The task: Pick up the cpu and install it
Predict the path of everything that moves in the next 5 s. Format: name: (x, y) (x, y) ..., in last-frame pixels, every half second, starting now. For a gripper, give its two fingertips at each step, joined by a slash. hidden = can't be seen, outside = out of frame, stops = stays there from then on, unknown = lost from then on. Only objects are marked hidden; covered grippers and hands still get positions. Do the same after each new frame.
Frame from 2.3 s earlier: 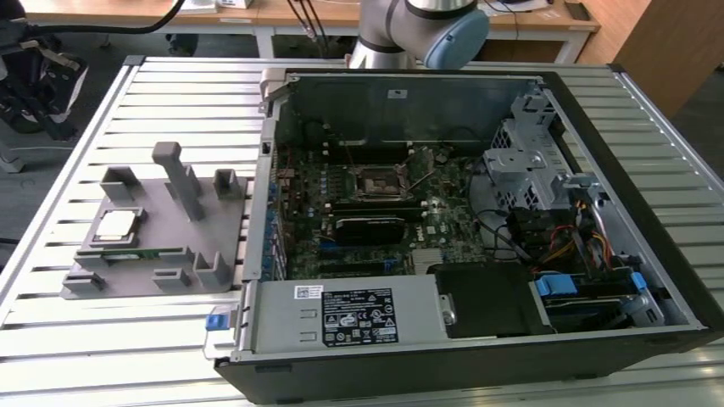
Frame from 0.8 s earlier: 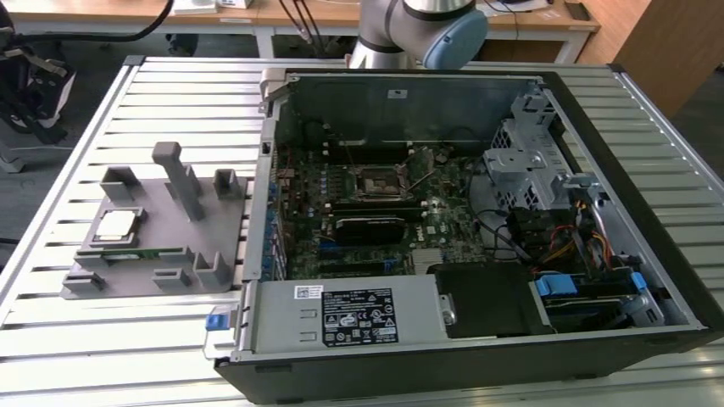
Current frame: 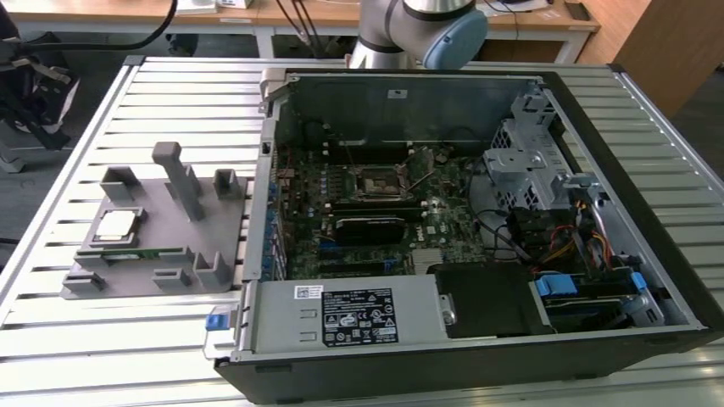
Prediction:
gripper: (57, 144)/(56, 144) (60, 150)/(60, 150) (62, 159)/(62, 159) (70, 166)/(69, 166) (86, 172)/(64, 171) (97, 177)/(60, 176) (104, 181)/(57, 181) (107, 185)/(61, 185) (110, 189)/(64, 189) (114, 193)/(68, 193) (116, 196)/(71, 196)

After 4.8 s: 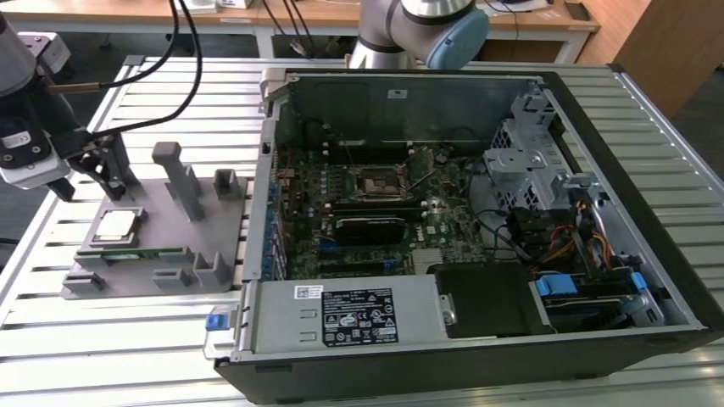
gripper: (115, 195)/(70, 195) (117, 198)/(72, 198) (120, 201)/(75, 201) (122, 205)/(78, 205) (124, 208)/(81, 209) (125, 211)/(82, 211) (129, 213)/(82, 214) (130, 214)/(84, 214) (131, 217)/(85, 217) stops

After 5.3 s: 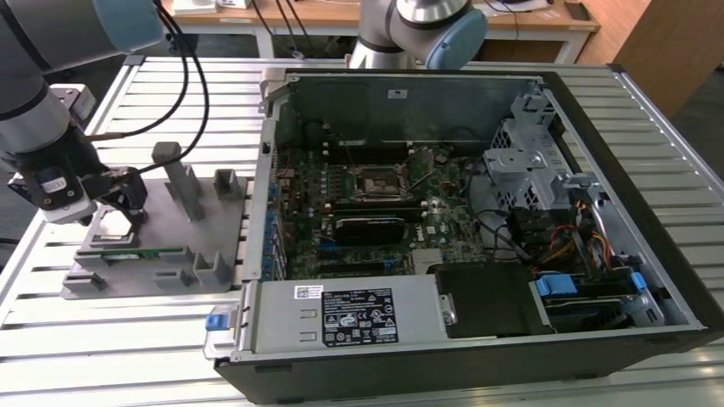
silver square CPU: (115, 224) (115, 224) (115, 224) (115, 224) (114, 223) (110, 218) (105, 213) (99, 206) (93, 199) (87, 192) (81, 184)
gripper: (133, 220)/(89, 220) (135, 222)/(90, 222) (136, 223)/(91, 223) (131, 225)/(99, 225) (130, 224)/(98, 224) (126, 219)/(94, 219) (122, 213)/(89, 213) (116, 206)/(83, 206) (110, 198)/(76, 198) (106, 192)/(70, 192) (102, 187)/(66, 187)

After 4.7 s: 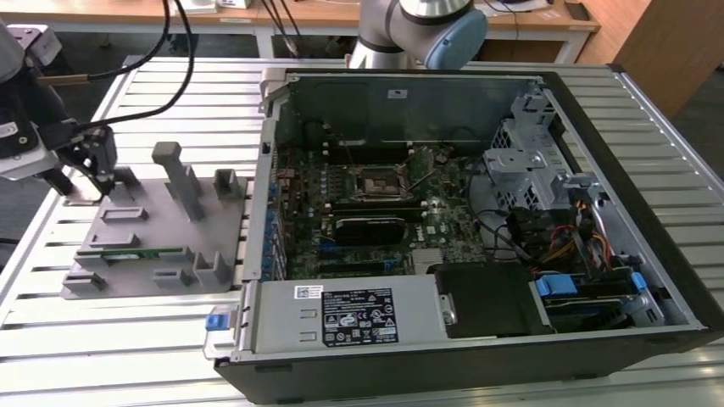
silver square CPU: (85, 189) (78, 181) (71, 173) (64, 166) (57, 158) (47, 146) (35, 131) (26, 121) (23, 117) (32, 116) (43, 116)
gripper: (104, 190)/(69, 190) (99, 184)/(63, 184) (94, 177)/(57, 177) (87, 168)/(49, 168) (80, 159)/(41, 158) (74, 151)/(34, 150) (63, 135)/(21, 135) (51, 120)/(7, 120) (49, 117)/(5, 116) (58, 117)/(14, 116) (69, 117)/(25, 116)

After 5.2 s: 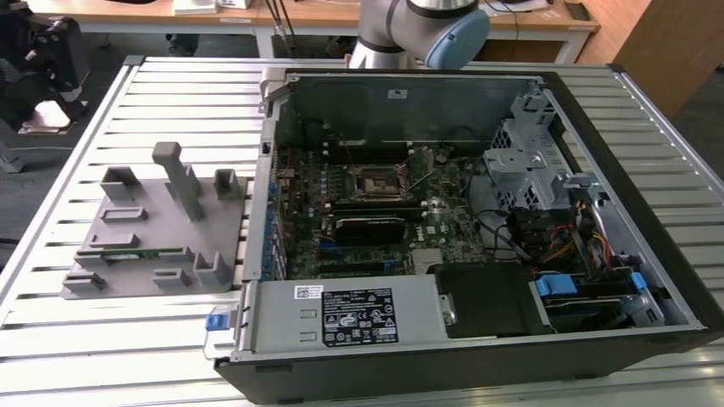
silver square CPU: (47, 116) (67, 116) (87, 116) (109, 116) (132, 116) (157, 116) (176, 116) (200, 116) (221, 116) (241, 116) (259, 116)
gripper: (73, 117)/(29, 116) (90, 117)/(46, 116) (112, 117)/(69, 116) (131, 117)/(88, 116) (154, 117)/(111, 116) (176, 117)/(134, 116) (198, 117)/(156, 116) (219, 117)/(178, 116) (239, 117)/(198, 116) (259, 117)/(218, 116) (279, 117)/(239, 116)

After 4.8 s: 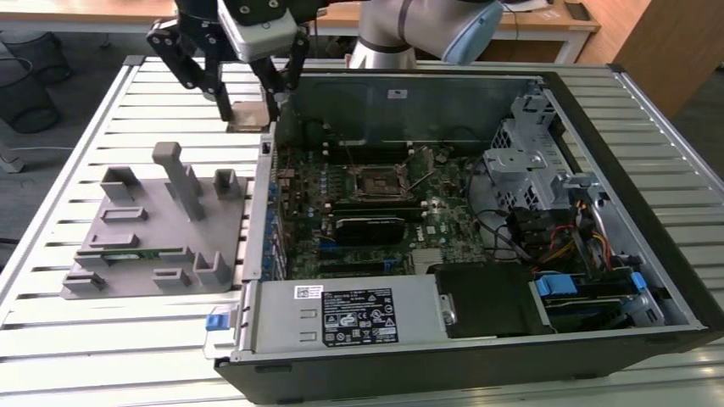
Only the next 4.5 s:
silver square CPU: (250, 116) (273, 116) (291, 113) (305, 110) (318, 107) (335, 105) (353, 104) (370, 103) (378, 103) (379, 103)
gripper: (271, 117)/(230, 116) (292, 117)/(252, 116) (310, 114)/(270, 114) (323, 110)/(284, 110) (334, 106)/(296, 106) (351, 105)/(313, 105) (368, 104)/(331, 104) (386, 103)/(349, 103) (396, 103)/(359, 102) (397, 103)/(361, 102)

